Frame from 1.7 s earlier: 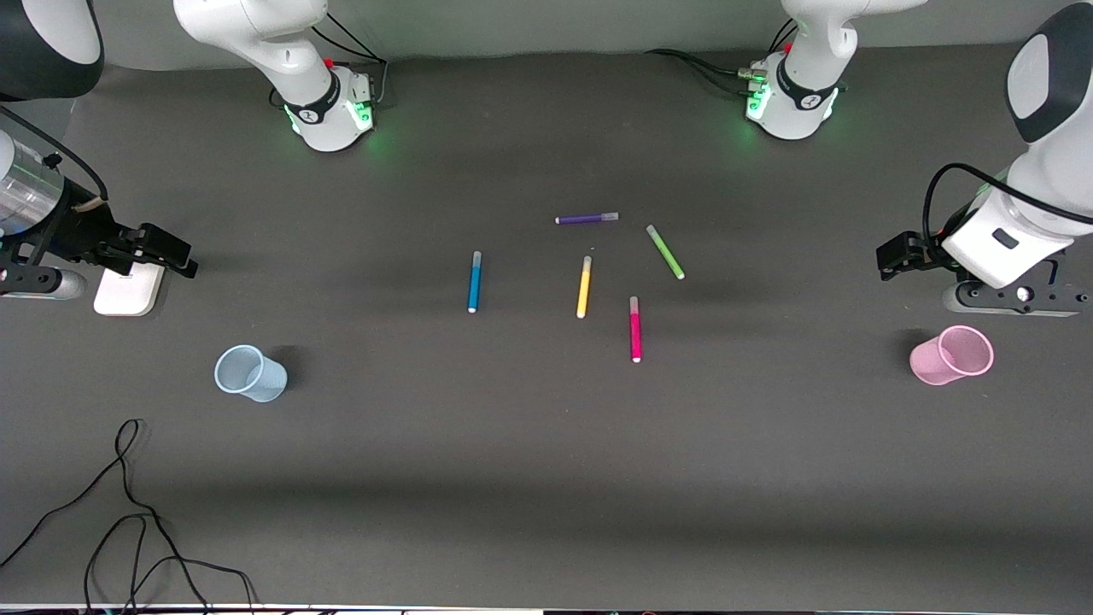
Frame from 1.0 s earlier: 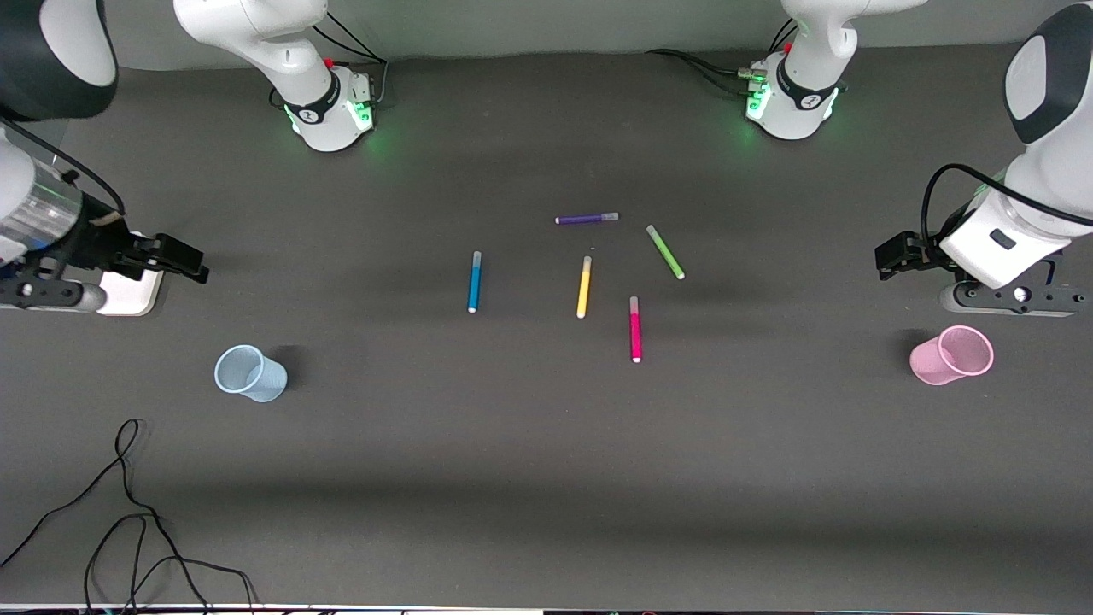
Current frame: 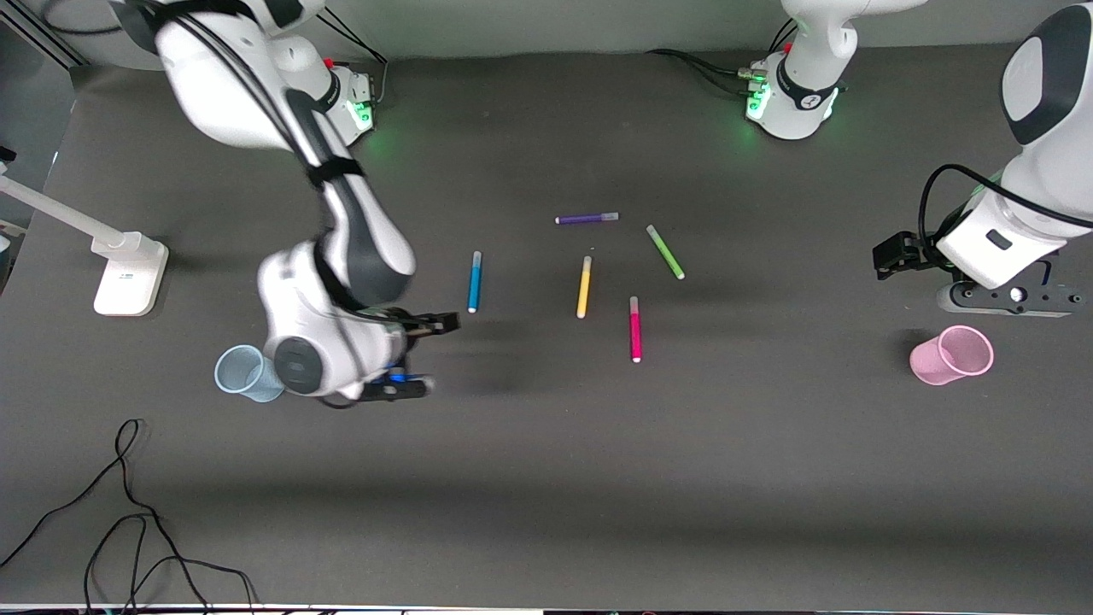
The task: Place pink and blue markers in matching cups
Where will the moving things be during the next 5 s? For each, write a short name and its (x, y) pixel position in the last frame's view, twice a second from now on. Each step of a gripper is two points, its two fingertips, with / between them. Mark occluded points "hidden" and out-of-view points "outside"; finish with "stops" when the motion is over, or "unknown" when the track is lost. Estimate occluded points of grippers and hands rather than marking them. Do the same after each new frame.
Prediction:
blue marker: (475, 282) (475, 282) (475, 282) (475, 282) (475, 282) (424, 302) (366, 324) (308, 346) (238, 367) (172, 386) (190, 377)
robot's left gripper: (887, 273)/(958, 274) (887, 273)/(958, 274) (888, 273)/(960, 274) (889, 273)/(960, 274) (889, 273)/(960, 274) (845, 275)/(911, 280) (740, 303)/(796, 308) (669, 319)/(719, 323) (625, 323)/(670, 327) (620, 326)/(660, 329) (629, 334)/(649, 337)
robot's right gripper: (406, 322)/(452, 317) (454, 312)/(496, 308) (453, 305)/(490, 303) (467, 300)/(479, 299) (466, 299)/(474, 299) (450, 315)/(458, 315) (395, 333)/(404, 334) (293, 361)/(302, 364) (187, 399)/(196, 403) (144, 392)/(152, 396) (176, 384)/(183, 387)

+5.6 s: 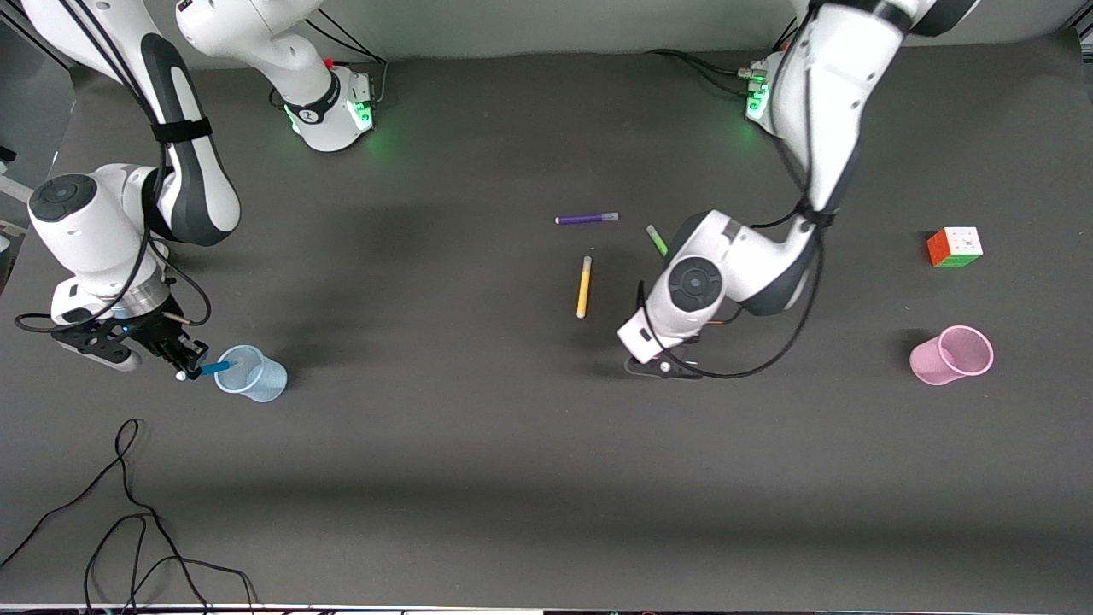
blue marker: (212, 367) (228, 374) (249, 378) stops
pink marker: hidden hidden (946, 314) (1010, 348) (998, 359) (968, 360) (944, 359) stops
robot's left gripper: (652, 337)/(660, 338) (784, 314)/(795, 315) (945, 315)/(957, 321) (1009, 351)/(1020, 359) (987, 359)/(995, 368) (952, 360)/(959, 369) (945, 347)/(962, 372) (967, 339)/(1004, 387) (967, 312)/(1020, 358) (909, 274)/(977, 291) (880, 249)/(953, 255)
robot's right gripper: (187, 373)/(195, 376) (192, 378)/(201, 381) (176, 371)/(214, 386) (150, 369)/(196, 388) (123, 331)/(177, 349) (116, 299)/(176, 302) (105, 299)/(166, 303) (98, 303)/(154, 308) (88, 306)/(146, 311) (88, 272)/(145, 275) (96, 256)/(152, 258)

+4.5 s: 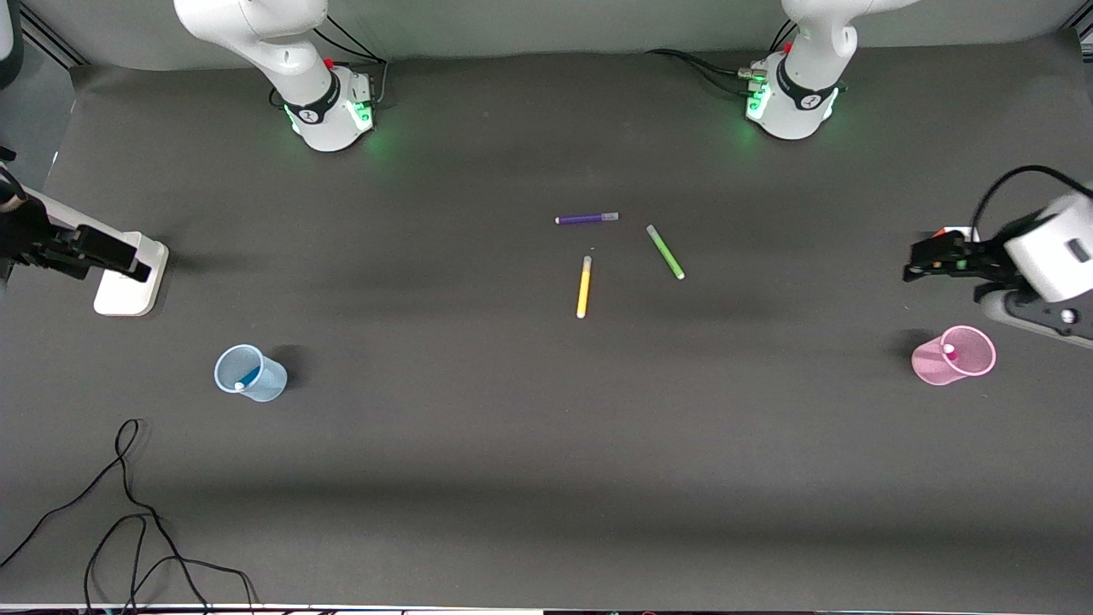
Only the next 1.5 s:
robot's left gripper: (912, 275)/(980, 294) (881, 249)/(955, 255) (874, 254)/(948, 260) (883, 248)/(956, 251)
robot's right gripper: (89, 274)/(145, 277) (95, 256)/(151, 258) (103, 256)/(160, 258) (116, 256)/(174, 258)

